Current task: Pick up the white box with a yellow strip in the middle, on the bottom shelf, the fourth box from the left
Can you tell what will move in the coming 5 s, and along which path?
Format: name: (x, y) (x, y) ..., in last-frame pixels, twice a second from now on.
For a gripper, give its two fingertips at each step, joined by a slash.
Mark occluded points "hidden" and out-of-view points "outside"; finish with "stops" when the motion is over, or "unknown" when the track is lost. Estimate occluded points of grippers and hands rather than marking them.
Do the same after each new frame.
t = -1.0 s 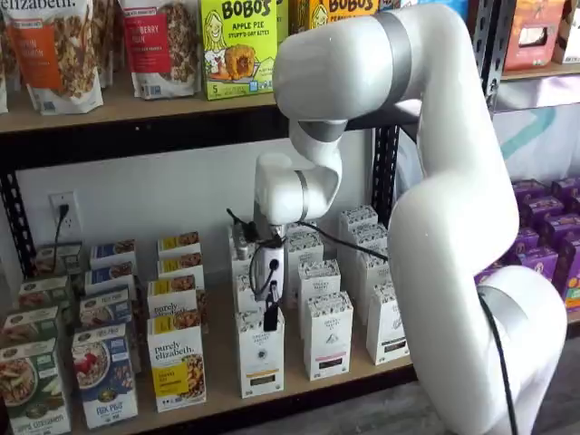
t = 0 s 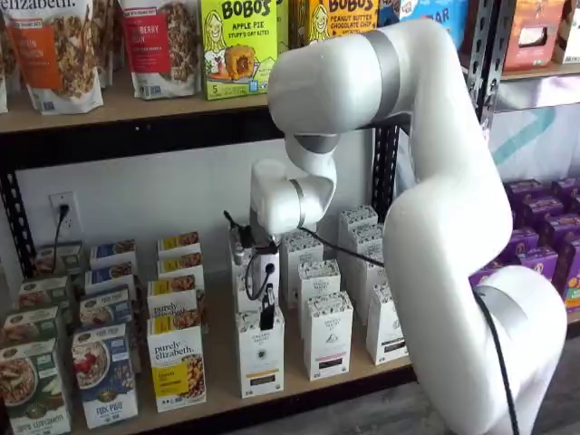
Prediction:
gripper: (267, 325)/(259, 297) (268, 325)/(260, 297) (268, 324)/(261, 298) (270, 328)/(263, 302) (272, 332)/(265, 307) (271, 337)/(264, 312) (269, 338)/(262, 314) (270, 337)/(264, 316) stops

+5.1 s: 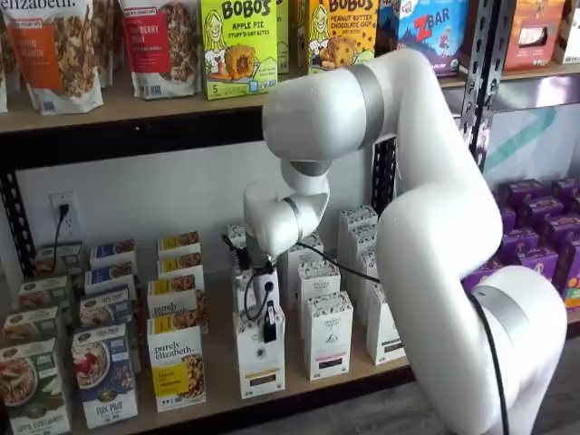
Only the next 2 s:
white box with yellow strip: (260, 353) (260, 357) (268, 354) (275, 346) (278, 337)
gripper: (269, 334)/(265, 318) (269, 337)/(265, 320) (276, 333)/(271, 316) (283, 324)/(277, 305) (288, 314)/(282, 296)

